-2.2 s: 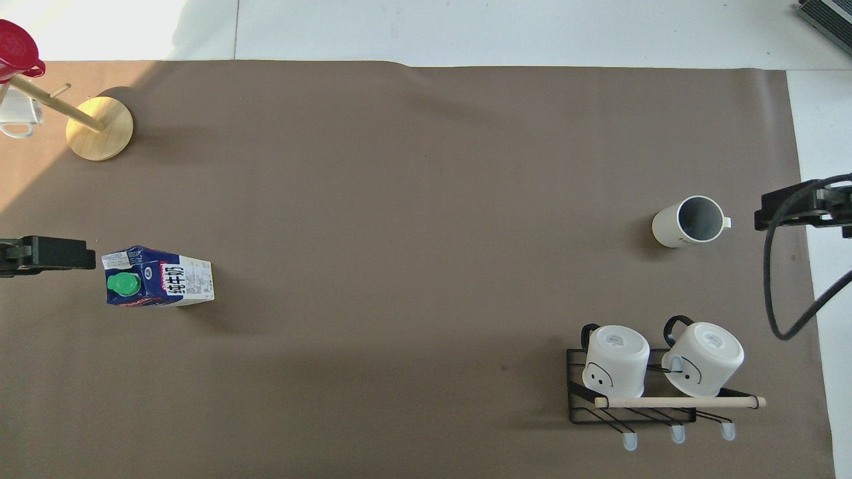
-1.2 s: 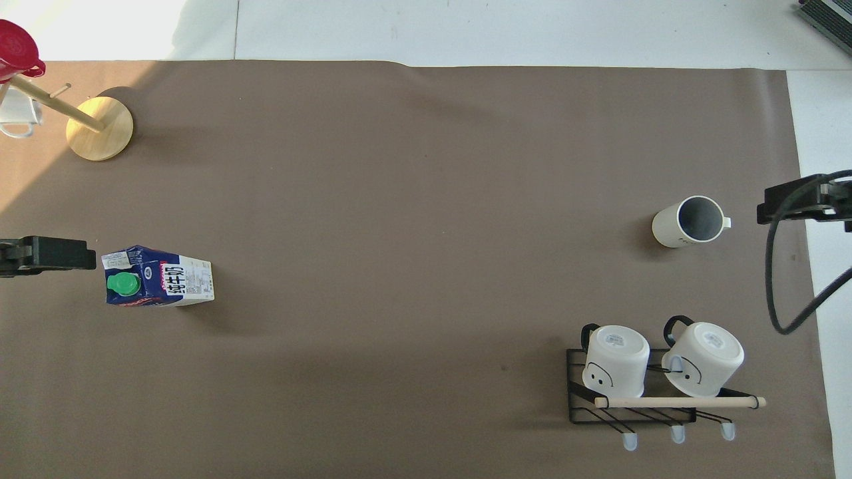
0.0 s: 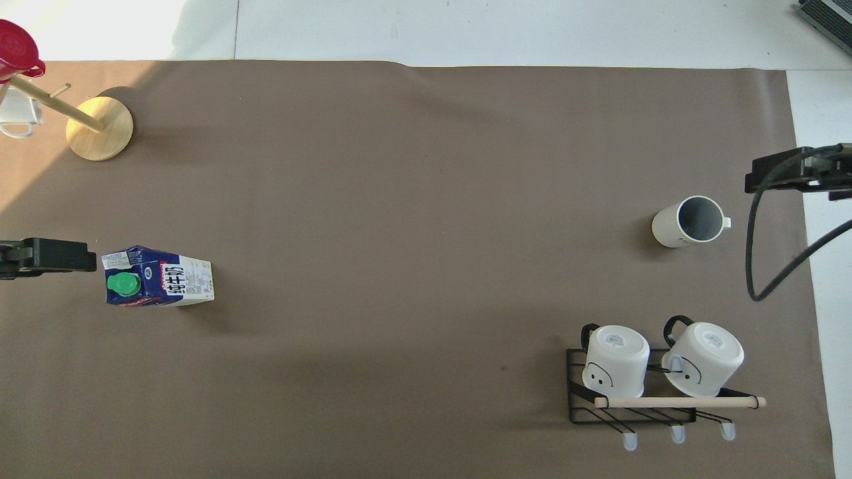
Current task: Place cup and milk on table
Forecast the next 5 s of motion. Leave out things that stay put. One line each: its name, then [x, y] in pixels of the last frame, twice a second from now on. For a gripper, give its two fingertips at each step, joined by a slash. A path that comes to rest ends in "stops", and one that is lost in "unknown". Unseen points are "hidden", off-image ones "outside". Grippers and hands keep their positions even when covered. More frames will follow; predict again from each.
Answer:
robot's right gripper: [829, 189]/[751, 182] [780, 189]/[712, 182] [734, 209]/[678, 201] [720, 210]/[667, 203] [705, 215]/[656, 209] [678, 223]/[647, 219] [666, 224]/[664, 224] [675, 212]/[672, 212] [622, 198]/[619, 198] [510, 225]/[508, 225] [428, 264]/[425, 264]

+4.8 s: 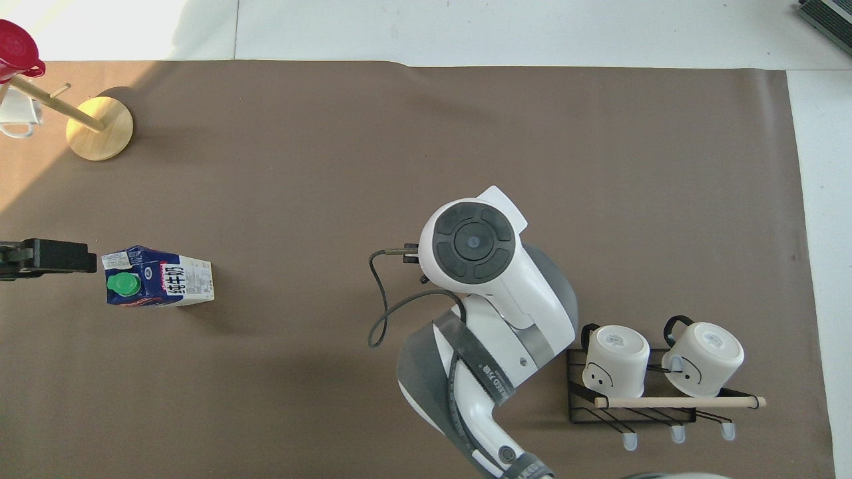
blue milk carton with green cap: [157, 277] [157, 277] [157, 277] [157, 277] [157, 277] [157, 277] [156, 277] [154, 262] [236, 266] [286, 276] [307, 283]
robot's left gripper: [86, 262]/[9, 270] [95, 268]/[19, 277] [131, 269]/[66, 272] [146, 270]/[85, 270] [158, 274]/[101, 274] [154, 274]/[112, 274] [150, 274]/[119, 273] [146, 256]/[112, 258] [236, 260]/[202, 263] [290, 273]/[258, 275] [307, 277]/[278, 279]
robot's right gripper: [451, 254]/[449, 254] [398, 284]/[396, 284] [389, 289]/[386, 288] [384, 285]/[378, 285] [391, 279]/[364, 275] [444, 233]/[389, 216] [603, 199]/[542, 174] [792, 224]/[713, 209] [826, 220]/[743, 206] stops

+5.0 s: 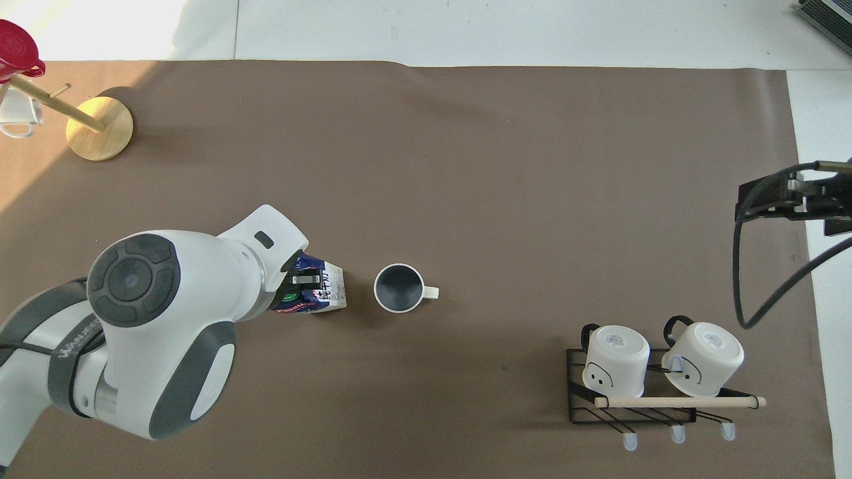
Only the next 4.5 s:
robot's left gripper: [307, 278]/[278, 279] [306, 280]/[277, 282] [306, 280]/[277, 282] [307, 279]/[276, 282] [318, 278]/[262, 283] [308, 268]/[247, 273] [222, 248]/[151, 254] [164, 261]/[89, 265] [134, 269]/[58, 270] [128, 271]/[52, 271]

